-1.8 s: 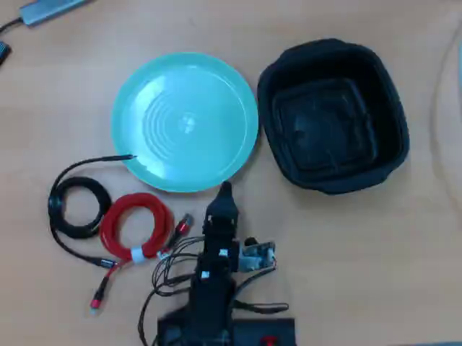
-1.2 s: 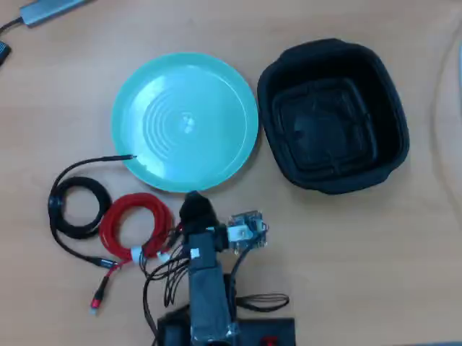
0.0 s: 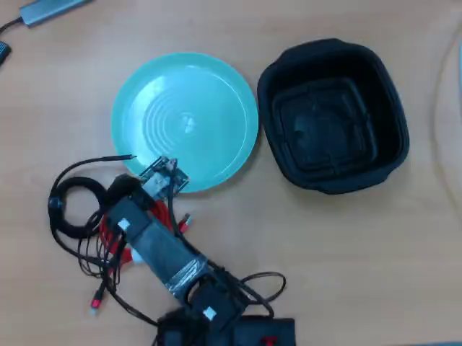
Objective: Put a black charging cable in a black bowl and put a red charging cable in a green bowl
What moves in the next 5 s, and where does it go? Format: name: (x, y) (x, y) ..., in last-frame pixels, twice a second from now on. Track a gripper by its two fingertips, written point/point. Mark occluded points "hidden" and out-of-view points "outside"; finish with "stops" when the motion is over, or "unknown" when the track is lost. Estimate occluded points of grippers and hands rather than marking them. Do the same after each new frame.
black coiled charging cable: (79, 208) (79, 208) (79, 208) (79, 208) (79, 208) (79, 208) (79, 208) (83, 210) (81, 204) (76, 196) (83, 177)
gripper: (125, 183)/(138, 217) (93, 199)/(105, 235) (69, 204)/(77, 240) (74, 205)/(80, 240) (81, 204)/(82, 239) (90, 208)/(89, 242) (89, 212)/(89, 243) (90, 239)/(90, 242) (81, 237)/(81, 240) (83, 225)/(84, 228) (97, 205)/(98, 208)

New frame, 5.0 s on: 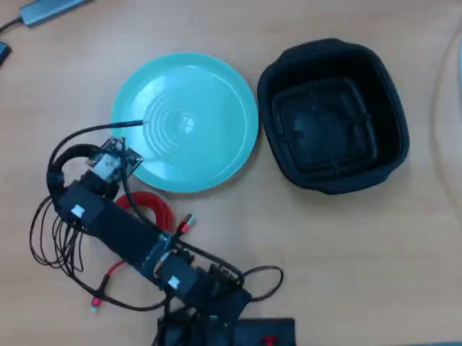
black coiled charging cable: (83, 177) (95, 167) (143, 140) (211, 129) (279, 119) (302, 128) (313, 142) (313, 115) (325, 84) (328, 94) (324, 103)
gripper: (97, 205)/(98, 208) (115, 196)/(117, 198) (153, 170)/(154, 172) (223, 156)/(223, 160) (280, 149)/(279, 153) (298, 139)/(297, 142) (298, 173)/(297, 177) (306, 138)/(305, 141) (316, 110)/(316, 113) (321, 114)/(321, 115) (314, 126)/(314, 127)

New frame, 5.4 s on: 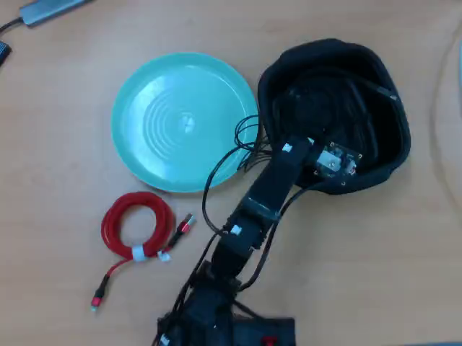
red coiled charging cable: (137, 231) (137, 231) (137, 231) (137, 231) (137, 231) (137, 231) (137, 231) (137, 231) (125, 232) (130, 239) (140, 227)
gripper: (309, 128)/(309, 128) (318, 104)/(307, 134) (312, 107)/(299, 143) (170, 117)/(179, 155) (155, 194)/(162, 226) (120, 221)/(137, 249) (94, 207)/(113, 233) (107, 206)/(122, 230) (112, 213)/(121, 227) (123, 220)/(123, 220) (121, 203)/(121, 203)

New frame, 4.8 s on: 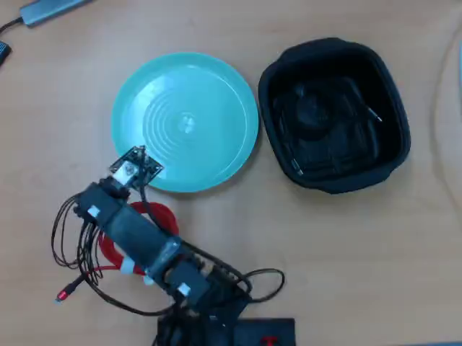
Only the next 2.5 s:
red coiled charging cable: (136, 244) (146, 203) (178, 159) (182, 155) (187, 151) (190, 149)
gripper: (129, 220)/(129, 220) (130, 168)/(130, 168) (168, 127)/(168, 127) (194, 112)/(194, 112) (191, 119)/(191, 119) (177, 109)/(177, 109)

